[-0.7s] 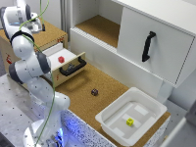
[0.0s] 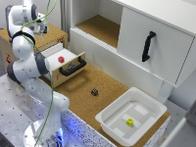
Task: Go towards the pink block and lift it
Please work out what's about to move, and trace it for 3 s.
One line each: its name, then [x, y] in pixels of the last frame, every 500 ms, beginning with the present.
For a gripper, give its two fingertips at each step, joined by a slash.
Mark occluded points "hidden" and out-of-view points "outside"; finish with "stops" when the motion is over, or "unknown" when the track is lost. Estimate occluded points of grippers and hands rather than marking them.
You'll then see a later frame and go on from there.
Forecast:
gripper: [42, 36]/[31, 35] [48, 42]/[39, 39] [53, 49]/[45, 44] [57, 54]/[50, 48] [60, 56]/[53, 51] [64, 58]/[56, 53] [67, 59]/[58, 54]

